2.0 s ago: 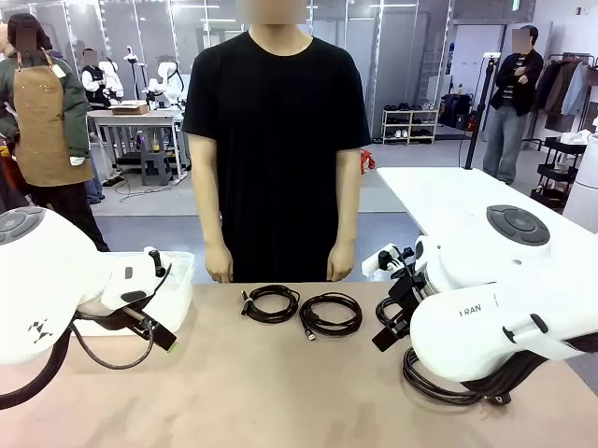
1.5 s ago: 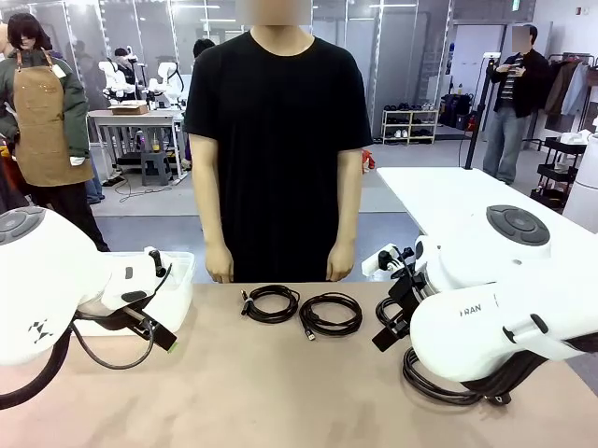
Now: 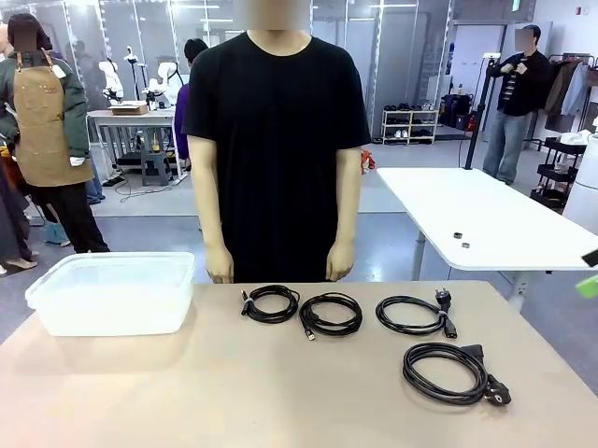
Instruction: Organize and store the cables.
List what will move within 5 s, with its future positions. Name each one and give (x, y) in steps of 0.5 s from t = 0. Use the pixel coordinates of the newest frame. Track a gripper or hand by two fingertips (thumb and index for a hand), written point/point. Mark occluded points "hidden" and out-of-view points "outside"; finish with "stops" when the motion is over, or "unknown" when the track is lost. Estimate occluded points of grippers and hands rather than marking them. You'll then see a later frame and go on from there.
thick black power cable: (453, 374) (453, 374) (453, 374) (453, 374) (451, 374) (434, 319) (398, 249) (347, 215) (317, 186) (367, 176) (398, 171)
hand on the left: (232, 279)/(227, 284) (231, 278)/(226, 284) (226, 279)/(220, 284) (235, 278)/(230, 283) (250, 275)/(246, 280) (249, 276)/(245, 280) (258, 262)/(255, 267) (292, 221)/(294, 228) (331, 185)/(337, 194) (387, 175)/(391, 184) (437, 190)/(437, 199)
hand on the right: (327, 276)/(333, 281) (326, 274)/(332, 279) (369, 257)/(378, 261) (435, 292)/(455, 302) (464, 352)/(490, 363) (442, 324)/(465, 332) (401, 260)/(417, 268) (359, 217)/(368, 226) (335, 179)/(337, 190) (378, 166)/(383, 176) (406, 162)/(412, 170)
robot's right gripper: (576, 264)/(572, 289) outside outside outside outside outside outside outside outside outside (523, 258)/(493, 267)

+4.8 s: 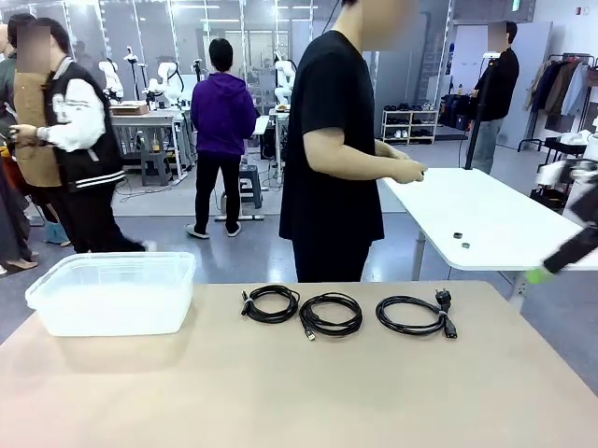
black power cable with grey tie: (416, 315) (416, 315) (416, 315) (416, 315) (416, 315) (415, 314) (413, 313) (417, 295) (414, 300) (361, 329) (289, 368)
thick black power cable: (397, 170) (400, 174) (411, 171) (408, 161) (393, 153) (328, 156) (269, 171) (268, 178) (279, 181) (284, 180) (290, 182)
hand on the left: (420, 168)/(423, 177) (461, 222)/(459, 232) (441, 215)/(438, 226) (424, 173)/(423, 182) (398, 139)/(398, 147) (333, 143)/(332, 149) (267, 152)/(262, 159) (261, 159)/(257, 165) (270, 160)/(277, 169) (278, 160)/(290, 169) (282, 158)/(280, 170)
hand on the right: (405, 159)/(411, 167) (407, 166)/(412, 175) (412, 165)/(415, 175) (410, 149)/(413, 158) (398, 137)/(400, 145) (341, 141)/(338, 149) (275, 148)/(278, 159) (272, 153)/(274, 164) (282, 159)/(289, 167) (295, 158)/(295, 168) (299, 158)/(295, 170)
robot's right gripper: (552, 263)/(529, 278) (495, 263)/(460, 264) (471, 291)/(435, 286) (467, 309)/(430, 301) (459, 317)/(425, 310) (453, 319)/(430, 315) (444, 318)/(436, 317) (449, 295)/(441, 294) (452, 289)/(443, 289) (395, 313)/(387, 313) (328, 350)/(319, 349)

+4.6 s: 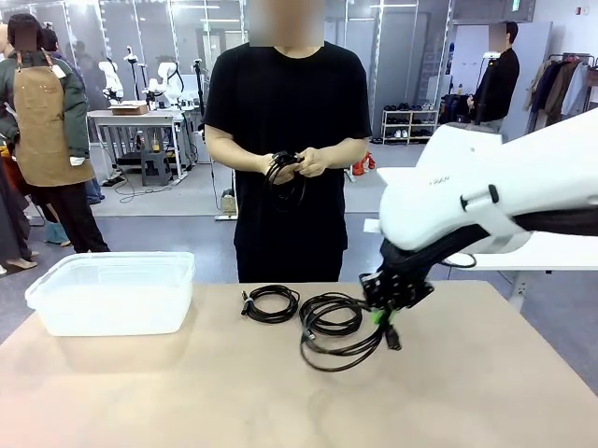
black power cable with grey tie: (349, 336) (275, 376) (271, 399) (273, 405) stops
thick black power cable: (285, 180) (292, 182) (297, 181) (300, 180) (302, 179) (306, 178) (309, 173) (309, 169) stops
hand on the left: (279, 160)/(292, 169) (283, 158)/(278, 170) (286, 162)/(296, 156) (287, 157)/(304, 153) (286, 154)/(306, 152) (285, 152)/(305, 150) (285, 148)/(304, 145) (287, 150)/(305, 144) (290, 149)/(306, 144) (296, 147)/(306, 142) (302, 148)/(307, 142)
hand on the right: (298, 157)/(296, 168) (299, 158)/(295, 171) (306, 155)/(300, 169) (308, 154)/(301, 168) (308, 152)/(302, 166) (308, 148)/(306, 157) (306, 146)/(310, 153) (306, 146)/(311, 151) (306, 146)/(310, 151) (307, 143)/(311, 149) (310, 141)/(312, 147)
robot's left gripper: outside outside outside outside outside outside outside outside (4, 314)/outside (101, 328)/(79, 303) (168, 330)/(137, 305)
robot's right gripper: (381, 321)/(372, 321) (317, 357)/(308, 357) (307, 384)/(298, 383) (311, 399)/(299, 398) (327, 392)/(289, 390) (357, 362)/(315, 361) (423, 337)/(390, 343) (504, 318)/(491, 337) (559, 312)/(556, 331) outside (596, 327)/outside

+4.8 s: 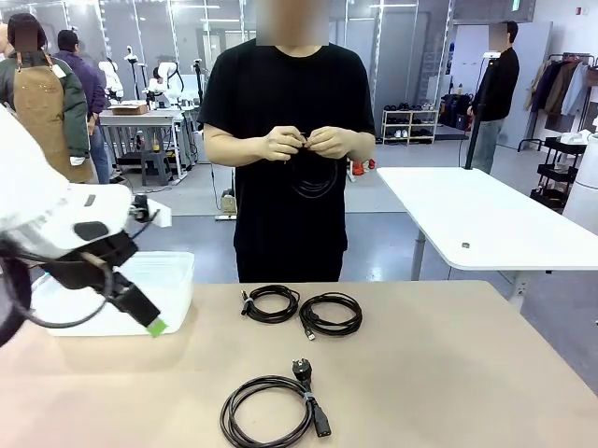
black power cable with grey tie: (274, 410) (274, 410) (274, 410) (274, 410) (274, 410) (274, 410) (274, 410) (274, 410) (274, 410) (278, 403) (271, 384)
thick black power cable: (312, 169) (312, 167) (309, 159) (306, 155) (309, 160) (315, 167) (315, 171) (310, 173) (305, 175) (336, 200) (360, 232)
hand on the left: (300, 147)/(306, 141) (305, 150)/(309, 142) (303, 148)/(313, 151) (302, 146)/(316, 158) (304, 152)/(312, 162) (302, 155)/(304, 159) (293, 151)/(302, 144) (295, 162)/(301, 162) (296, 173)/(299, 181) (324, 193)/(327, 203) (338, 221)/(336, 233)
hand on the right: (307, 142)/(311, 147) (313, 140)/(313, 147) (316, 137)/(315, 145) (319, 139)/(317, 147) (321, 146)/(320, 156) (321, 153)/(323, 162) (322, 155)/(322, 164) (313, 161)/(312, 173) (305, 167)/(302, 181) (350, 195)/(339, 206) (365, 230)/(377, 236)
robot's left gripper: (158, 330)/(128, 305) (157, 328)/(126, 304) (178, 334)/(142, 310) (260, 366)/(212, 344) (308, 383)/(254, 377) (332, 386)/(280, 388) (339, 388)/(292, 394) (340, 396)/(294, 402) (321, 404)/(310, 405) (322, 400)/(311, 401) (315, 379)/(306, 379)

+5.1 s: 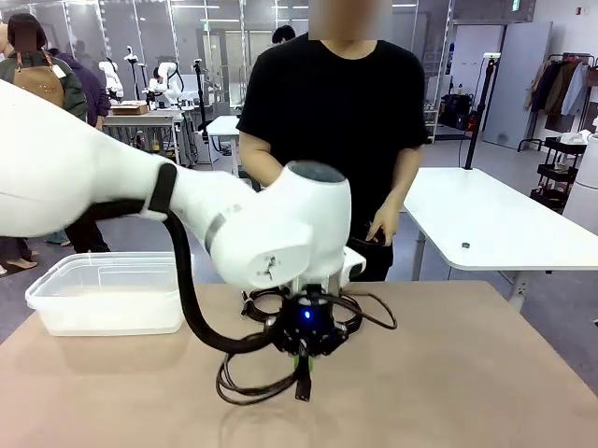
black power cable with grey tie: (264, 369) (250, 344) (252, 349) (207, 307) (139, 267) (109, 273) (97, 277) (103, 275) (108, 276) (123, 295) (131, 304)
thick black power cable: (360, 239) (366, 246) (391, 259) (437, 338) (452, 366) stops
hand on the left: (341, 226)/(342, 238) (356, 231)/(353, 247) (370, 235)/(363, 259) (308, 249)/(307, 264) (286, 248)/(283, 258) (282, 258)/(279, 269) (272, 273)/(267, 281) (251, 278)/(246, 284) (262, 279)/(257, 285) (258, 265)/(253, 273) (257, 254)/(253, 263)
hand on the right: (368, 237)/(384, 243) (377, 241)/(392, 249) (415, 265)/(428, 271) (471, 341)/(486, 345) (483, 363)/(509, 375) (476, 295)/(495, 306) (400, 262)/(406, 270) (363, 245)/(366, 253) (360, 240)/(361, 248) (370, 262)/(373, 269) (355, 269)/(359, 276)
robot's left gripper: (312, 368)/(302, 367) (297, 339)/(287, 337) (297, 344)/(287, 342) (263, 316)/(254, 313) (186, 256)/(177, 255) (144, 260)/(135, 260) (133, 265)/(125, 266) (138, 262)/(130, 264) (143, 269)/(136, 271) (154, 267)/(125, 274) (158, 264)/(120, 273)

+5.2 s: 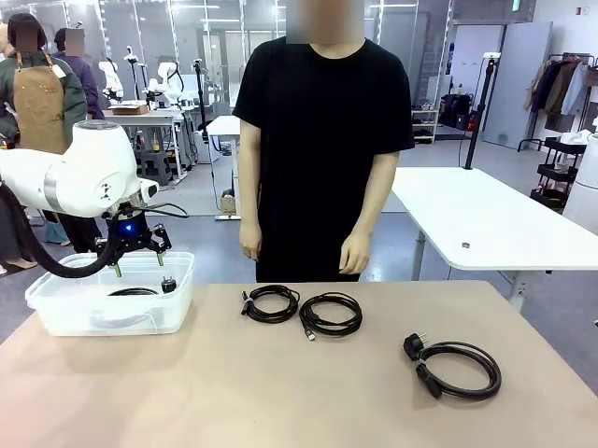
coiled black USB cable: (331, 315) (331, 315) (334, 300) (337, 285) (339, 266) (338, 228) (336, 190) (334, 185) (328, 185) (328, 174) (323, 180)
hand on the left: (259, 251)/(256, 260) (254, 245)/(251, 254) (263, 249)/(262, 258) (272, 253)/(273, 261) (283, 250)/(286, 258) (303, 219)/(307, 229) (322, 189)/(327, 200) (321, 179)/(331, 193) (319, 178)/(330, 194) (318, 165)/(331, 180) (315, 171)/(325, 186)
hand on the right: (341, 267)/(345, 273) (338, 300)/(364, 307) (339, 286)/(359, 292) (340, 272)/(354, 276) (340, 253)/(348, 258) (337, 219)/(340, 230) (335, 184)/(333, 201) (345, 177)/(346, 192) (336, 177)/(335, 191) (332, 167)/(333, 182) (329, 174)/(327, 186)
robot's left gripper: (158, 263)/(119, 273) (159, 263)/(120, 273) (159, 263)/(120, 273) (159, 263)/(120, 273) (161, 260)/(122, 269) (132, 266)/(91, 259) (85, 294)/(59, 277) (45, 301)/(34, 276) (38, 307)/(30, 281) stops
robot's right gripper: outside outside outside outside outside outside outside outside outside outside (549, 330)/(555, 357)

